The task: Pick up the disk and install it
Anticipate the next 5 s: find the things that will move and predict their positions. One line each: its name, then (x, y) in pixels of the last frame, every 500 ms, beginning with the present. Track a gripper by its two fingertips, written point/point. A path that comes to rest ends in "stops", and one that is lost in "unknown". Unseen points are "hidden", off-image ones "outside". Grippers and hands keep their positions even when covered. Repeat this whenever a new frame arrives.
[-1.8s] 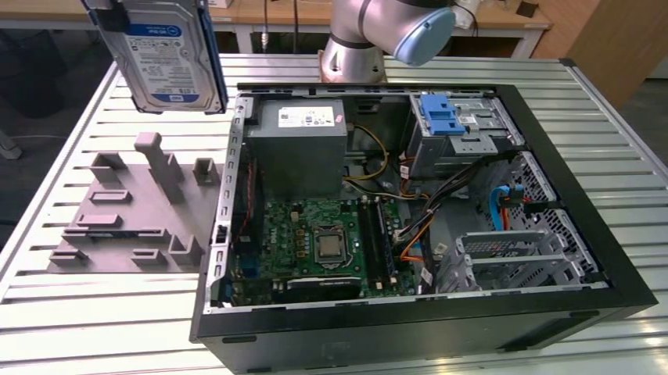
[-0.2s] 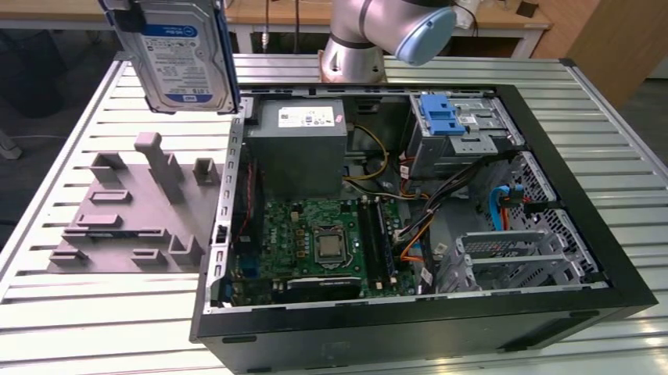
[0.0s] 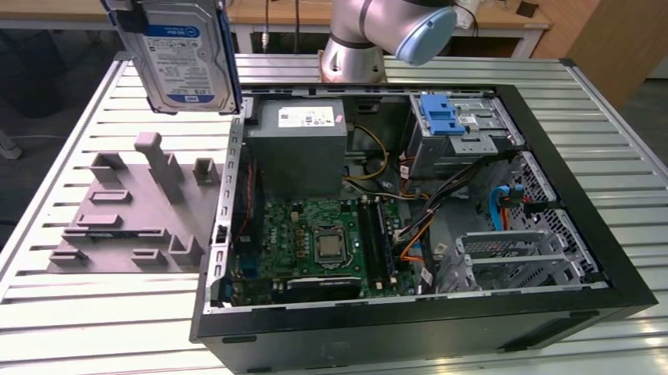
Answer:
hard disk in blue caddy: (182, 52) (190, 54) (197, 55) (205, 56) (206, 60) (208, 64) (210, 68) (214, 70) (223, 71) (233, 71) (240, 72)
black two-finger gripper: (135, 30)/(139, 22) (145, 32)/(149, 23) (154, 33)/(159, 25) (163, 35)/(167, 27) (164, 39)/(168, 31) (165, 44)/(169, 35) (166, 48)/(170, 39) (171, 51)/(175, 42) (182, 51)/(185, 43) (193, 52)/(196, 44) (200, 52)/(204, 44)

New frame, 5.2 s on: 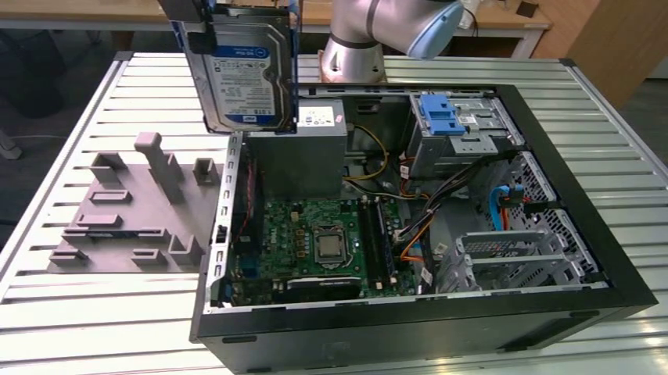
hard disk in blue caddy: (243, 72) (249, 72) (255, 72) (261, 72) (265, 72) (270, 72) (273, 72) (276, 72) (278, 73) (284, 73) (290, 73)
black two-finger gripper: (204, 52)/(207, 44) (210, 52)/(213, 44) (216, 53)/(219, 44) (222, 53)/(225, 45) (227, 53)/(230, 45) (232, 53)/(234, 45) (235, 53)/(237, 45) (238, 54)/(240, 45) (241, 54)/(243, 46) (246, 54)/(248, 46) (253, 54)/(255, 46)

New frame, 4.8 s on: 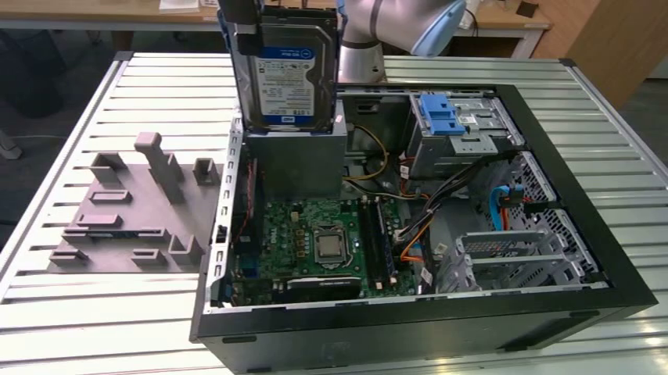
hard disk in blue caddy: (288, 73) (294, 73) (307, 73) (317, 74) (321, 76) (322, 79) (332, 84) (342, 89) (352, 93) (366, 94) (372, 97)
black two-finger gripper: (250, 54)/(253, 46) (258, 54)/(260, 46) (272, 54)/(274, 46) (283, 55)/(284, 47) (287, 58)/(288, 50) (288, 63)/(289, 54) (299, 67)/(300, 59) (310, 72)/(311, 64) (323, 76)/(323, 68) (338, 78)/(338, 69) (345, 81)/(345, 72)

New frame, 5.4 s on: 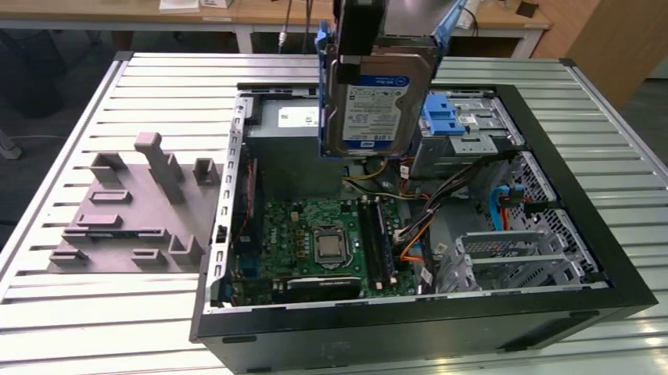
hard disk in blue caddy: (375, 100) (382, 105) (390, 109) (398, 114) (399, 116) (401, 119) (402, 122) (403, 124) stops
black two-finger gripper: (349, 83)/(349, 75) (356, 88)/(356, 80) (364, 93)/(363, 85) (372, 98)/(371, 90) (373, 101)/(372, 92) (374, 104)/(373, 95) (375, 107)/(374, 98) (376, 109)/(375, 100) stops

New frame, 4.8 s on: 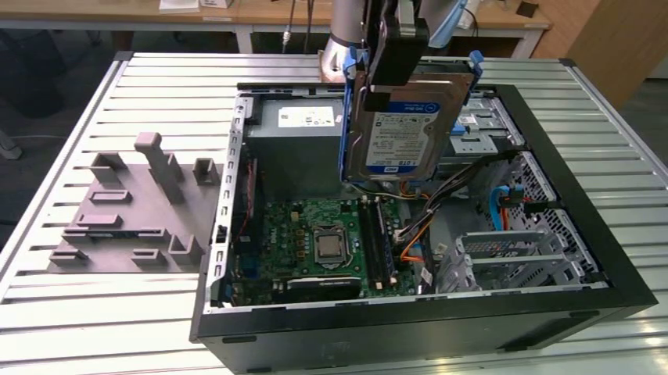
hard disk in blue caddy: (403, 124) (405, 133) (409, 140) (416, 140) (419, 147) (424, 153) (432, 156) (437, 166) (442, 178) (450, 183) (459, 187)
black two-finger gripper: (376, 110)/(375, 101) (378, 119)/(377, 110) (382, 126)/(381, 117) (390, 126)/(389, 117) (393, 134)/(392, 124) (398, 141)/(397, 131) (406, 143)/(404, 134) (411, 154)/(409, 144) (416, 167)/(414, 157) (425, 174)/(423, 163) (436, 178)/(433, 167)

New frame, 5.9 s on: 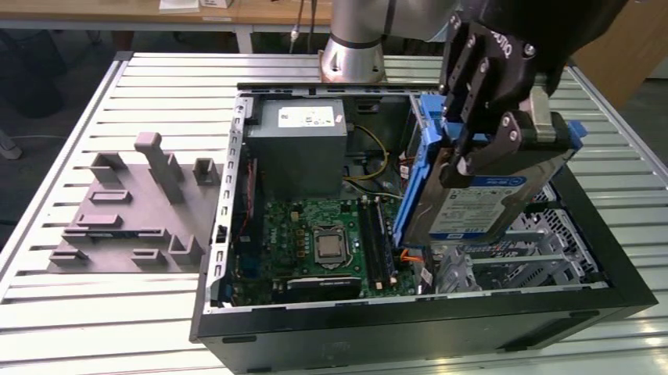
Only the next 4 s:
hard disk in blue caddy: (476, 194) (488, 193) (498, 193) (504, 193) (518, 193) (530, 193) (541, 193) (549, 194) (551, 196)
black two-finger gripper: (455, 186)/(452, 175) (470, 186)/(467, 175) (481, 186)/(477, 175) (487, 186)/(483, 175) (502, 186)/(497, 175) (516, 186)/(511, 175) (528, 187)/(523, 176) (538, 189)/(533, 178) (541, 192)/(536, 180)

